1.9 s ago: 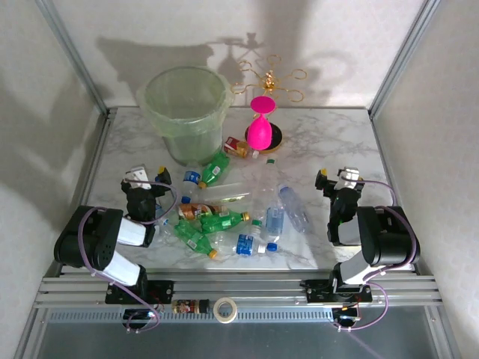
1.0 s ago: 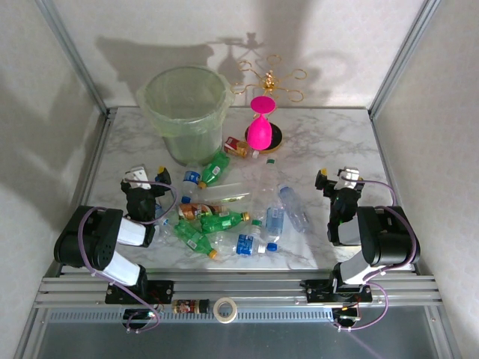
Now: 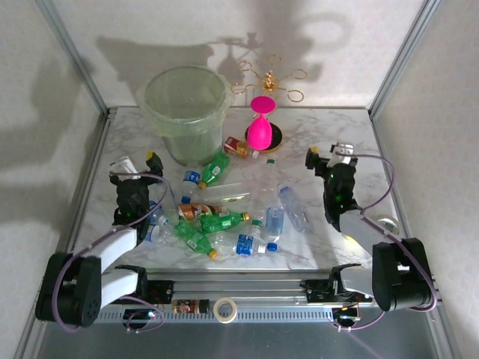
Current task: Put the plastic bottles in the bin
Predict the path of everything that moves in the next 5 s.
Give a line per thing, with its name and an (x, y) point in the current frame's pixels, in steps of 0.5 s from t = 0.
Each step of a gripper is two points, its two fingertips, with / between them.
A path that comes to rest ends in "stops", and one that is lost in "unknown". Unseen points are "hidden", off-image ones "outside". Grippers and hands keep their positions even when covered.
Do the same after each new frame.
clear bluish plastic bottle: (295, 209) (295, 209) (295, 209) (294, 210) (292, 193) (279, 166) (269, 158) (266, 158) (252, 146) (220, 119) (188, 91)
robot's left gripper: (123, 163)/(149, 153) (153, 164)/(173, 156) (188, 163)/(207, 158) (200, 165)/(219, 161) (206, 159)/(225, 158) (238, 159)/(254, 167) (260, 172)/(275, 180) (268, 174)/(276, 178) (258, 162)/(266, 166) (210, 116)/(222, 117) (162, 88)/(174, 85)
robot's right gripper: (316, 148)/(343, 153) (281, 166)/(303, 168) (281, 192)/(301, 193) (283, 197)/(300, 197) (288, 189)/(300, 190) (270, 144)/(280, 145) (264, 145)/(271, 146) (263, 148)/(270, 148) (267, 141)/(285, 141) (280, 150)/(301, 152) (283, 152)/(305, 155)

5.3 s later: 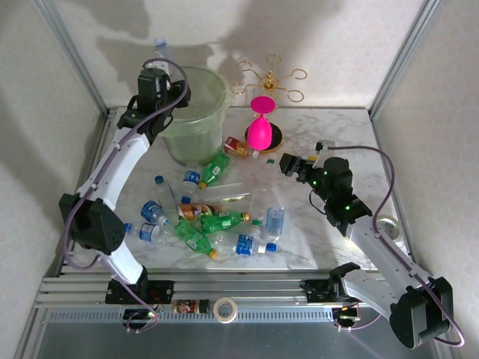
clear bluish plastic bottle: (169, 75) (183, 99) hidden hidden hidden hidden hidden hidden hidden hidden hidden
clear bottle with green neck band: (269, 177) (269, 177) (269, 177) (269, 177) (269, 177) (270, 176) (273, 173) (278, 160) (280, 157) (280, 160) (280, 161)
robot's left gripper: (172, 88)/(184, 85) (173, 97)/(193, 93) (177, 93)/(202, 92) (197, 151)/(217, 152) (210, 160)/(230, 162) (219, 165)/(238, 165) (225, 154)/(246, 154) (235, 166)/(254, 168) (263, 183)/(279, 189) (275, 177)/(289, 182) (281, 177)/(288, 179)
robot's right gripper: (285, 154)/(308, 158) (285, 158)/(308, 162) (277, 159)/(300, 165) (269, 160)/(288, 168) (264, 168)/(281, 176) (263, 169)/(277, 175) (267, 169)/(279, 174) (273, 154)/(285, 158) stops

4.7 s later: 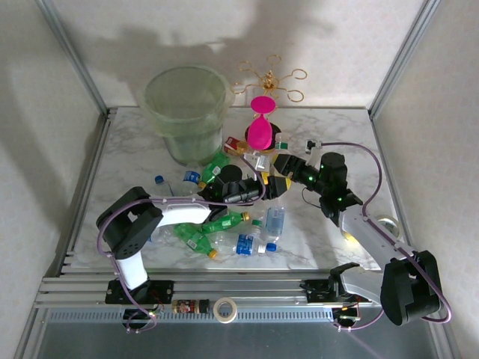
clear bottle with green neck band: (281, 162) (274, 159) (251, 152) (218, 122) (191, 86) (186, 79) hidden hidden hidden hidden hidden
robot's left gripper: (279, 177)/(289, 181) (278, 178)/(285, 180) (253, 179)/(262, 182) (216, 135)/(228, 138) (183, 91)/(197, 90) (185, 102)/(198, 101) (178, 100)/(203, 98) (186, 102)/(215, 102) (217, 161)/(238, 164) (228, 183)/(246, 183) (227, 183)/(246, 182)
robot's right gripper: (274, 158)/(283, 161) (273, 156)/(286, 160) (280, 145)/(299, 152) (280, 156)/(298, 163) (280, 160)/(298, 167) (281, 163)/(300, 169) (283, 165)/(302, 171) (279, 170)/(299, 176) (271, 190)/(292, 197) (268, 212)/(288, 221) (267, 217)/(284, 225)

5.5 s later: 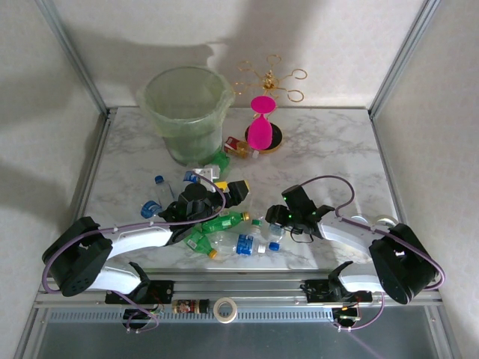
bottle with pale blue label: (278, 224) (277, 203) (269, 179) (262, 179) (255, 179) (238, 166) (205, 121) (184, 87) (184, 94) hidden hidden
robot's left gripper: (227, 183)/(246, 182) (232, 181)/(249, 181) (252, 191)/(266, 195) (258, 189)/(272, 194) (260, 190)/(269, 193) (237, 178)/(246, 181) (202, 123)/(215, 124) (176, 92)/(191, 89) (178, 98)/(194, 95) (168, 92)/(196, 87) (133, 148)/(162, 137)
robot's right gripper: (270, 217)/(284, 223) (272, 193)/(284, 197) (262, 171)/(272, 174) (256, 173)/(266, 176) (253, 173)/(265, 177) (258, 156)/(279, 163) (265, 158)/(286, 166) (263, 169)/(284, 176) (263, 167)/(284, 174) stops

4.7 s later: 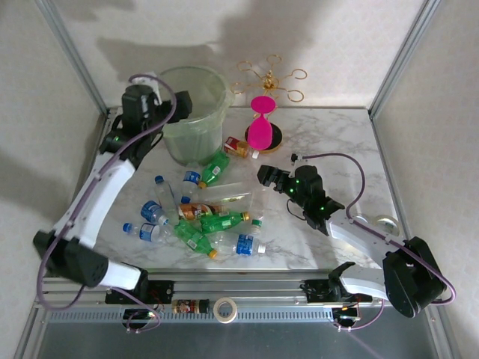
bottle with dark blue label and cap: (147, 233) (147, 233) (147, 233) (146, 234) (143, 234) (134, 215) (120, 163) (143, 105) (174, 73) (193, 92) (195, 115)
robot's left gripper: (154, 101)/(184, 95) (129, 178)/(155, 163) (128, 227)/(145, 203) (136, 249)/(146, 226) (136, 247)/(143, 234) (127, 224)/(132, 211) (111, 161)/(117, 149) (139, 87)/(147, 78) (174, 64)/(186, 58) (185, 83)/(198, 79) (179, 83)/(202, 75)

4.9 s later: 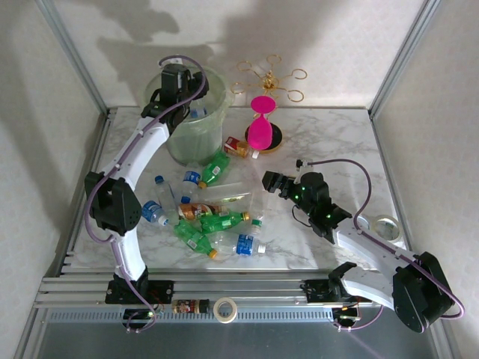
clear bottle with green neck band: (258, 209) (258, 209) (258, 209) (258, 209) (261, 207) (262, 205) (260, 203) (266, 196) (264, 190) stops
robot's left gripper: (181, 84)/(201, 77) (180, 81)/(204, 75) (205, 142)/(224, 141) (213, 174)/(229, 170) (214, 176)/(231, 171) (216, 176)/(233, 171) (217, 176)/(234, 171) (226, 180)/(242, 177) (247, 195)/(261, 194) (260, 195)/(269, 194) (264, 194)/(270, 193)
robot's right gripper: (267, 174)/(287, 178) (262, 178)/(283, 183) (255, 188)/(274, 194) (252, 191)/(269, 198) (256, 193)/(272, 199) (257, 191)/(271, 197) (256, 189)/(270, 195) (261, 180)/(273, 185) (258, 174)/(269, 178) (259, 174)/(269, 178) (261, 172)/(274, 177)

